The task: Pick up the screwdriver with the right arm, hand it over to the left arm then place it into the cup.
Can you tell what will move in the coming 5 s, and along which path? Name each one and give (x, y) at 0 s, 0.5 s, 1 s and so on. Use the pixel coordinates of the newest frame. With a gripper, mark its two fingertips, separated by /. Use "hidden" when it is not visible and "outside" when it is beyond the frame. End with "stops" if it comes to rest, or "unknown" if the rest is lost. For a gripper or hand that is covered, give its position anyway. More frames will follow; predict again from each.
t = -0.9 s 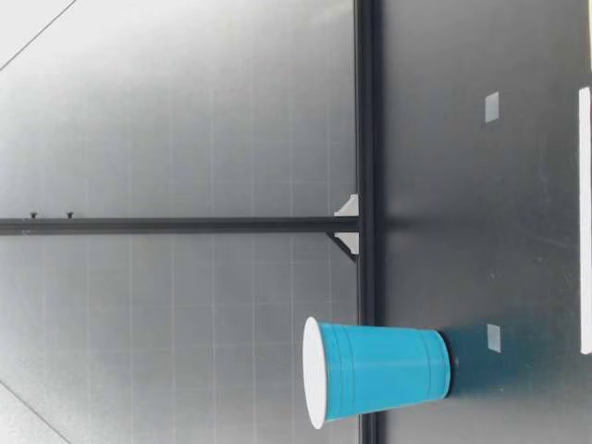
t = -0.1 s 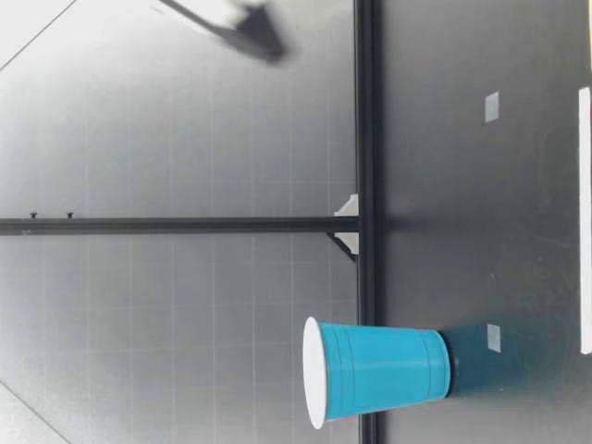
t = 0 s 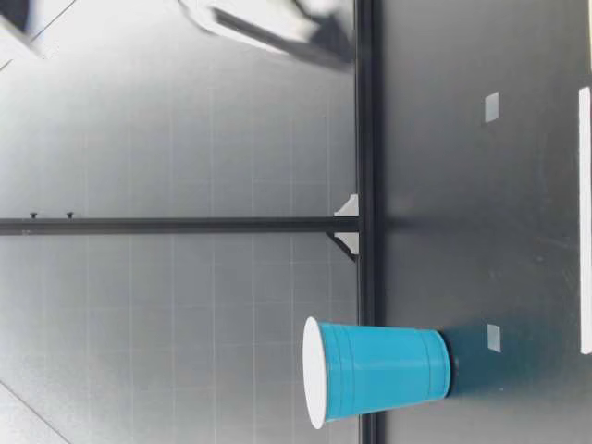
yellow-handled screwdriver: hidden hidden hidden hidden hidden (420, 150) (199, 184) (148, 290) (135, 314) (135, 312) (158, 332)
right gripper: (352, 55)/(344, 68) (552, 55)/(516, 88) (590, 62)/(589, 92) (587, 72)/(585, 96) (561, 99)/(550, 113) (441, 132)/(435, 135) (214, 183)/(225, 174) (164, 293)/(178, 277) (158, 317)/(172, 300) (158, 315)/(173, 298) (112, 284)/(137, 273)
left gripper: outside outside outside outside outside outside (90, 401)/(115, 374) (48, 338)/(77, 320) (50, 309)/(72, 299) (55, 304)/(68, 300) (86, 323)/(95, 321)

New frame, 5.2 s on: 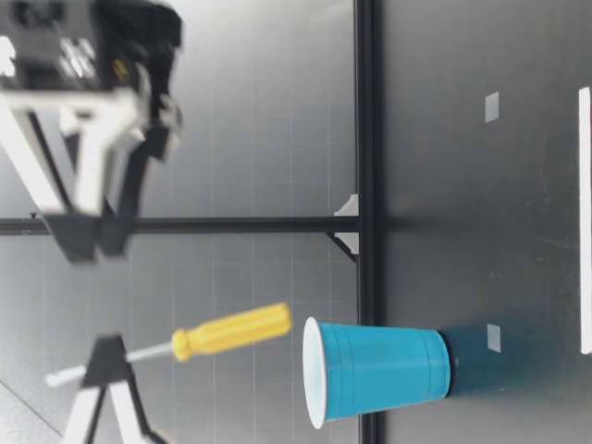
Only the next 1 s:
yellow-handled screwdriver: (174, 346) (218, 365) (262, 384)
right gripper: (81, 264)/(114, 256) (57, 224)/(94, 222) (33, 184)/(74, 189)
left gripper: (105, 337)/(114, 335) (158, 353)/(165, 352) (211, 369)/(216, 369)

